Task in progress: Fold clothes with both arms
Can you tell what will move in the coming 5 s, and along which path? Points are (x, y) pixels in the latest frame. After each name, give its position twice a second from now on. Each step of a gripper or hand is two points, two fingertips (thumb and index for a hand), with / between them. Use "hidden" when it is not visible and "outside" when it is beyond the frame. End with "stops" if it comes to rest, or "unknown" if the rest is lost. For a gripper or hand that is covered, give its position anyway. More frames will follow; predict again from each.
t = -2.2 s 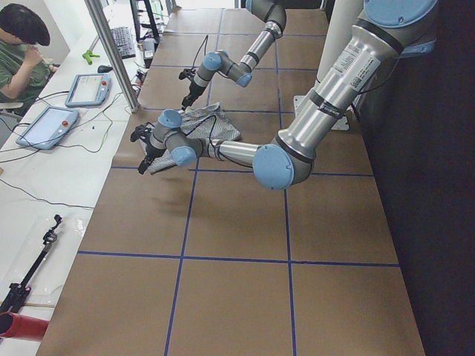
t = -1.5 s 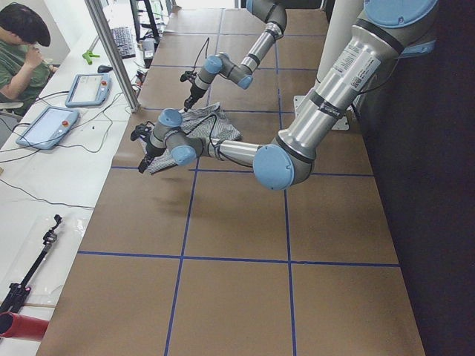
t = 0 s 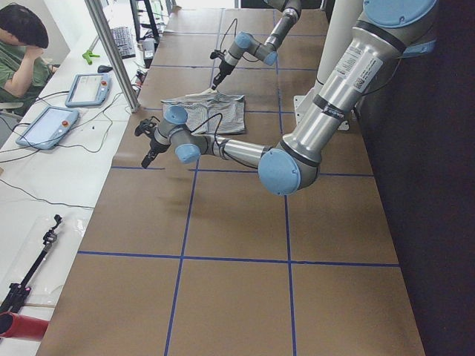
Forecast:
hand on the left: (36, 48)/(41, 47) (33, 47)/(36, 44) (30, 47)/(29, 44) (29, 47)/(25, 44) (30, 46)/(28, 43) (31, 46)/(31, 43) (33, 47)/(34, 44) (34, 47)/(38, 46) (34, 47)/(37, 46) (33, 47)/(35, 45) (39, 60)/(42, 59)
robot's left gripper: (145, 167)/(156, 154) (147, 165)/(157, 153) (151, 162)/(162, 150) (175, 148)/(183, 133) (222, 130)/(223, 113) (241, 127)/(239, 117) (242, 129)/(240, 121) (242, 130)/(241, 122) stops
robot's right gripper: (213, 90)/(213, 90) (219, 88)/(219, 87) (220, 86)/(223, 83) (232, 77)/(234, 72) (235, 72)/(237, 68) stops

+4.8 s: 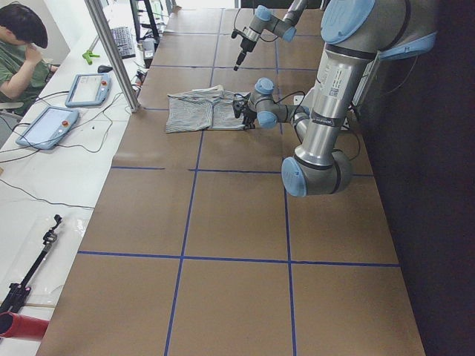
hand on the left: (33, 47)/(33, 44) (47, 74)/(51, 76) outside outside outside outside outside outside outside outside outside
hand on the right: (54, 67)/(58, 70) (54, 64)/(58, 65) (49, 58)/(49, 56) (45, 54)/(43, 51) stops
robot's left gripper: (245, 129)/(244, 124) (245, 124)/(244, 124) (245, 122)/(245, 121) stops
robot's right gripper: (235, 71)/(237, 68) (235, 72)/(237, 68) (234, 79)/(240, 75) (235, 91)/(241, 86) (235, 97)/(242, 90) (234, 101)/(240, 95) (236, 103)/(242, 96) (239, 104)/(244, 97) (240, 104)/(245, 98) stops

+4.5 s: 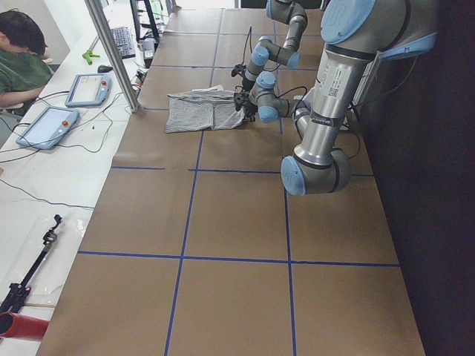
striped shirt: (208, 111) (208, 110) (208, 109) (213, 109) (221, 108) (225, 108) (222, 110) (219, 110) stops
hand on the left: outside outside outside outside outside outside outside outside outside (40, 59)/(45, 61) (31, 55)/(36, 56)
robot's left gripper: (245, 119)/(245, 119) (245, 119)/(245, 118) (246, 117)/(246, 116) (256, 98)/(256, 98) (264, 91)/(264, 91) (253, 94)/(253, 94) (233, 99)/(233, 98) (213, 110)/(213, 109) (203, 120)/(203, 119) (201, 122)/(202, 118) (194, 127)/(199, 114)
robot's right gripper: (241, 103)/(244, 100) (241, 102)/(242, 100) (242, 100)/(242, 99) (250, 82)/(251, 82) (257, 77)/(257, 76) (241, 77)/(242, 77) (222, 85)/(222, 85) (212, 94)/(213, 94) (210, 98)/(210, 98) (208, 98)/(209, 97) (203, 97)/(209, 90)

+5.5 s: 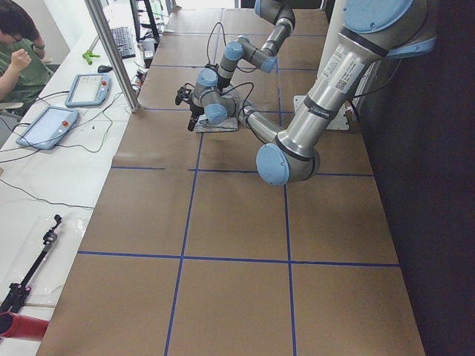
robot's left gripper: (191, 130)/(197, 117) (191, 131)/(197, 117) (191, 131)/(197, 117) (191, 129)/(197, 116) (194, 129)/(198, 115) (207, 125)/(209, 112) (208, 127)/(210, 115) (196, 133)/(198, 122) (174, 143)/(178, 132) (174, 133)/(179, 120) (166, 132)/(177, 119)
robot's right gripper: (214, 106)/(217, 95) (219, 110)/(220, 98) (213, 108)/(215, 95) (195, 99)/(197, 86) (185, 90)/(187, 78) (185, 88)/(188, 76) (186, 87)/(189, 75) (186, 87)/(189, 76) (186, 87)/(189, 76) (192, 80)/(194, 70) (203, 49)/(202, 40)

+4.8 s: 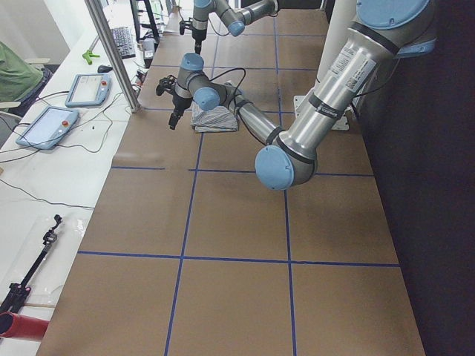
robot's left gripper: (173, 129)/(180, 116) (153, 144)/(168, 132) (160, 196)/(175, 178) (186, 239)/(197, 215) (206, 248)/(212, 222) stops
robot's right gripper: (197, 64)/(198, 55) (213, 28)/(210, 19) (234, 11)/(231, 3) (246, 12)/(244, 5) (248, 12)/(247, 6) (247, 12)/(246, 6) (248, 12)/(247, 6) (250, 13)/(248, 6) stops

